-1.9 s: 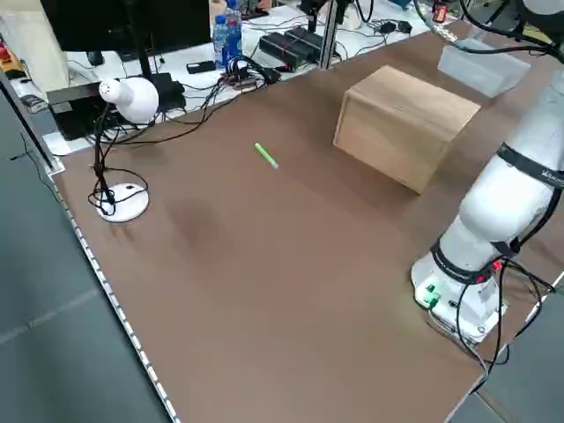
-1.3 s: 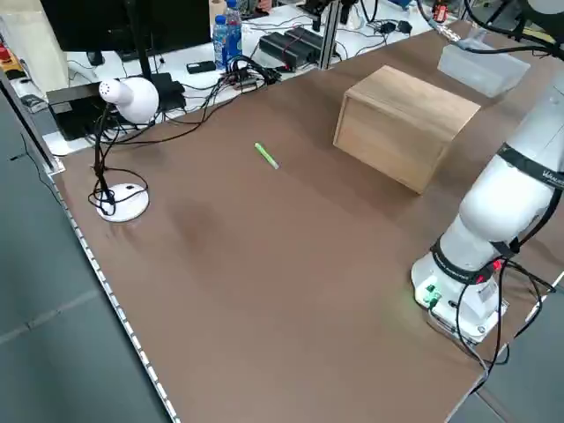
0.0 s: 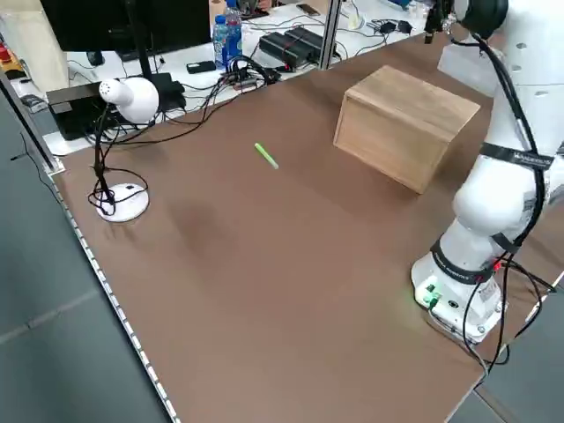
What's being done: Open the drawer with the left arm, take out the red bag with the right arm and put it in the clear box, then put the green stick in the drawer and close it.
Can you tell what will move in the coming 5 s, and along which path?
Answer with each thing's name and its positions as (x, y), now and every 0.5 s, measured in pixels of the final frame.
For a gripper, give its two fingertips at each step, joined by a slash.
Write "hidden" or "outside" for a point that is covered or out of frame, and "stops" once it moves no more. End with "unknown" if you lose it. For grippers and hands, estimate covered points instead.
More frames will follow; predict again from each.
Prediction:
left gripper: (427, 43)/(439, 35) (429, 62)/(438, 56) (431, 81)/(437, 76) (433, 86)/(438, 82) (434, 88)/(439, 85) (437, 87)/(442, 84) (441, 82)/(446, 79) stops

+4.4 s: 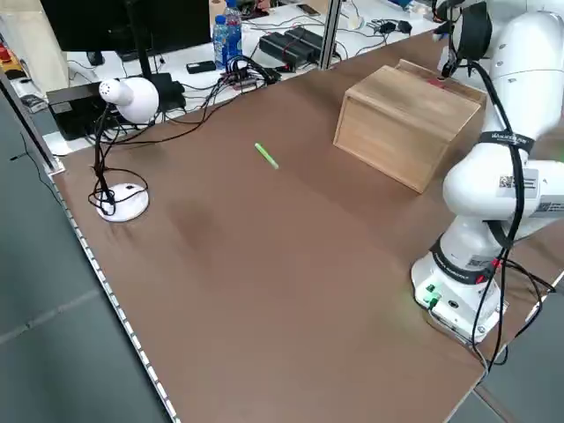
left gripper: (441, 78)/(446, 76) (441, 79)/(446, 76) (441, 80)/(446, 77) (441, 81)/(446, 78) (434, 65)/(440, 59) (427, 49)/(435, 41) (383, 44)/(395, 38) (330, 42)/(347, 40) (290, 88)/(309, 82) (249, 133)/(271, 124) (253, 150)/(274, 141)

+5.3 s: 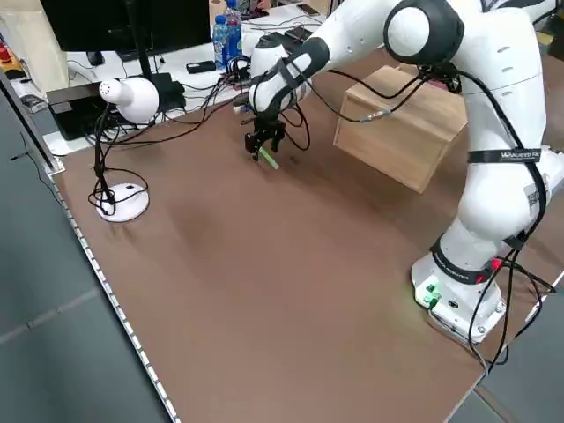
red bag: (437, 85) hidden hidden hidden hidden hidden hidden (476, 67) stops
green stick: (266, 156) (263, 151) (260, 146) (281, 118) (319, 75) (355, 69) (391, 72) (426, 74) hidden hidden hidden
left gripper: (256, 160)/(275, 152) (256, 155)/(269, 148) (256, 149)/(264, 144) (279, 121)/(284, 117) (316, 78)/(322, 75) (353, 72)/(358, 68) (389, 75)/(394, 71) (425, 78)/(430, 73) (421, 69)/(431, 61) (396, 51)/(411, 41) (353, 24)/(373, 15)

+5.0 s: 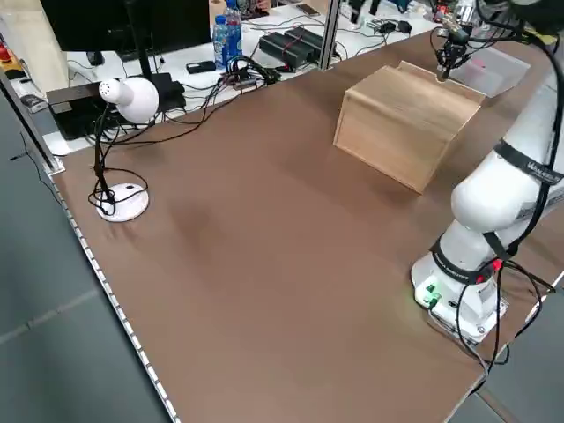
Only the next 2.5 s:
left gripper: (353, 24)/(373, 15) (332, 28)/(355, 20) (310, 32)/(338, 25) (306, 32)/(334, 25) stops
right gripper: (441, 78)/(445, 79) (439, 84)/(444, 86) (438, 90)/(443, 93) outside outside outside

